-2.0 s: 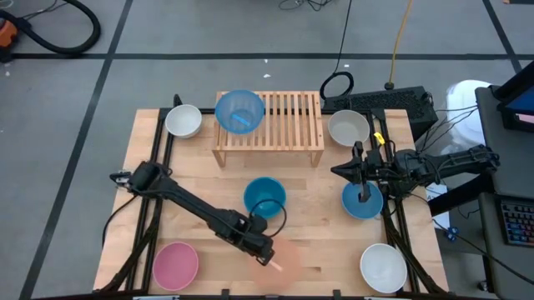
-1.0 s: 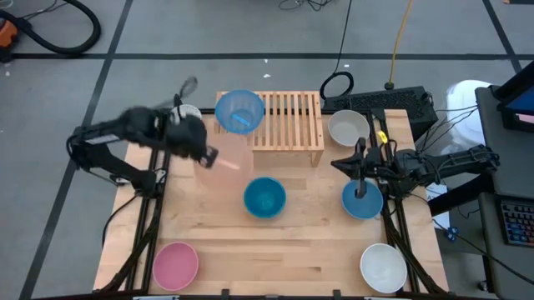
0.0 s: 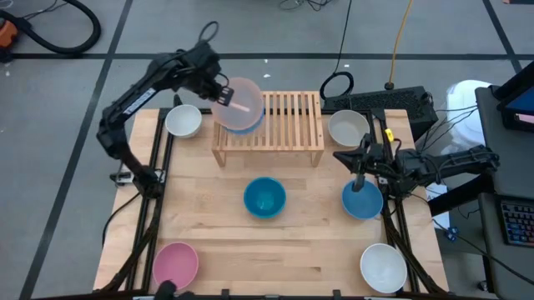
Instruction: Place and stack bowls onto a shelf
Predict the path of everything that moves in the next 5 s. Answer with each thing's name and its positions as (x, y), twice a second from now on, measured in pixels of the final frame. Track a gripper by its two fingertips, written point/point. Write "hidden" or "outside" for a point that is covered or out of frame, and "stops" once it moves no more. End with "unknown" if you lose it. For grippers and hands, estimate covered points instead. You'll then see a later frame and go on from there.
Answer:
translucent pink bowl: (238, 103) (242, 110) (243, 110) (241, 112) (242, 114) (241, 114) (242, 118) (243, 121) stops
translucent blue bowl: (239, 112) (242, 118) (242, 118) (242, 118) (242, 118) (242, 119) (244, 126) stops
robot's left gripper: (221, 97)/(221, 97) (225, 100)/(226, 101) (225, 101)/(227, 102) (226, 102)/(227, 103) (227, 105)/(229, 106) (226, 105)/(228, 106) (226, 103)/(229, 105) (222, 106)/(225, 108) (223, 106)/(227, 108) (227, 116)/(230, 119) (230, 149)/(231, 154)
robot's right gripper: (336, 152)/(336, 152) (341, 149)/(341, 149) (341, 149)/(341, 149) (341, 149)/(341, 149) (343, 146)/(343, 146) (344, 146)/(344, 146) (345, 145)/(345, 145) stops

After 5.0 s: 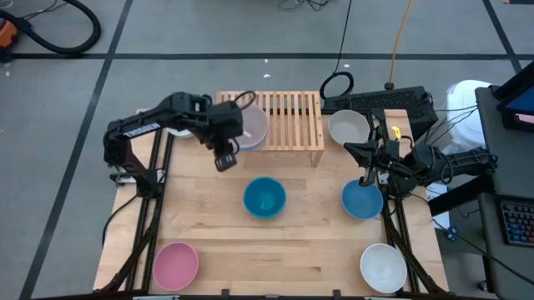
robot's left gripper: (230, 149)/(231, 154) (237, 158)/(239, 162) (239, 148)/(241, 152) (233, 149)/(235, 154) (205, 145)/(206, 150) (192, 148)/(194, 152) (192, 152)/(194, 157) (191, 161)/(192, 166) (190, 165)/(192, 170) stops
robot's right gripper: (347, 143)/(347, 143) (347, 143)/(347, 143) (347, 143)/(347, 143) (346, 143)/(346, 143) (362, 132)/(362, 132) (363, 163)/(363, 163) (365, 190)/(365, 190) (354, 198)/(355, 194) (349, 204)/(352, 201) (346, 212)/(349, 210) (344, 212)/(346, 209)

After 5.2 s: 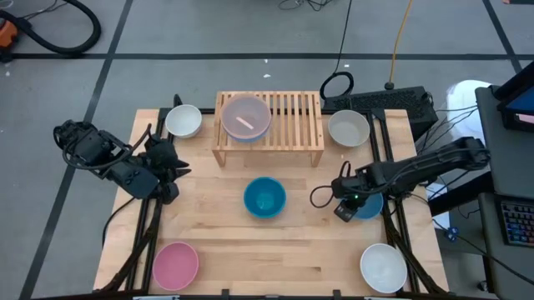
opaque blue bowl: (362, 199) (361, 193) (359, 186) (351, 156) (326, 127) (314, 116) (306, 116) (300, 117) stops
robot's right gripper: (342, 212)/(345, 209) (342, 211)/(343, 210) (344, 201)/(344, 201) (341, 173)/(341, 173) (319, 145)/(319, 145) (305, 131)/(305, 131) (300, 137)/(300, 137) (296, 138)/(296, 136) (297, 141)/(296, 134) (334, 150)/(333, 145) (361, 185)/(360, 181)

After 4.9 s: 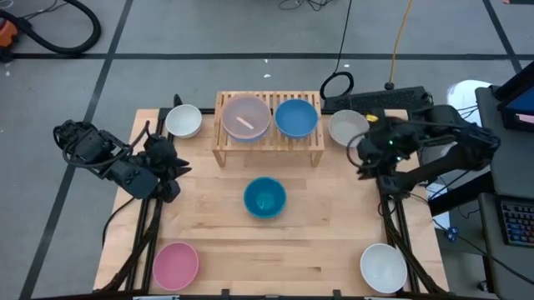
large white bowl: (383, 268) (383, 268) (383, 268) (383, 268) (382, 267) (370, 255) (346, 231) (323, 207) (308, 157) (299, 117) (299, 116)
robot's right gripper: (357, 179)/(356, 174) (378, 210)/(376, 207) (375, 235)/(373, 231) (371, 248)/(370, 244) (371, 254)/(369, 250) (367, 254)/(367, 254) (350, 246)/(350, 246) (322, 192)/(322, 192) (300, 137)/(300, 137) (305, 91)/(305, 91) (304, 99)/(304, 99)

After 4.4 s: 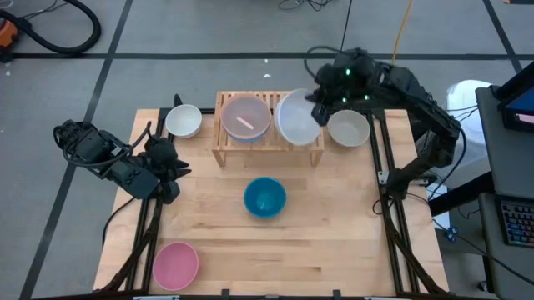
robot's left gripper: (190, 167)/(192, 171) (191, 161)/(193, 165) (191, 158)/(194, 162) (191, 158)/(194, 162) (191, 158)/(194, 162) (191, 158)/(194, 162) (190, 163)/(193, 168) (195, 187)/(196, 192) (202, 195)/(204, 200) (233, 190)/(233, 196) (256, 170)/(255, 175)
robot's right gripper: (306, 96)/(306, 96) (305, 98)/(305, 98) (303, 101)/(303, 101) (302, 99)/(303, 97) (300, 86)/(302, 80) (322, 84)/(323, 79) (337, 93)/(339, 87) (337, 93)/(339, 86) (338, 93)/(340, 86) (351, 91)/(355, 85) (358, 93)/(362, 87)

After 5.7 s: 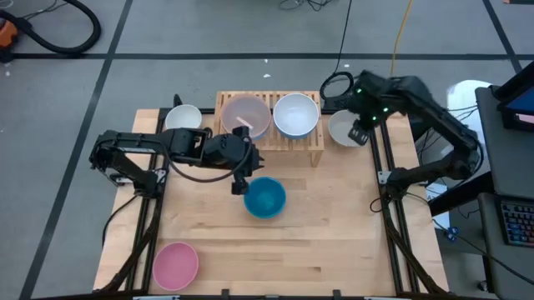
light grey bowl: (349, 128) (349, 128) (349, 128) (349, 128) (348, 128) (346, 128) (346, 128) (348, 128) (352, 125) (362, 114) (370, 91)
robot's left gripper: (264, 160)/(264, 166) (264, 168)/(264, 174) (263, 171)/(264, 177) stops
robot's right gripper: (353, 128)/(356, 123) (342, 139)/(345, 135) (343, 138)/(345, 134) (344, 138)/(347, 134) (343, 143)/(346, 140) (343, 142)/(346, 138) (342, 144)/(344, 140) (343, 144)/(345, 139) (346, 141)/(346, 140) (355, 134)/(355, 134) (362, 112)/(362, 112)

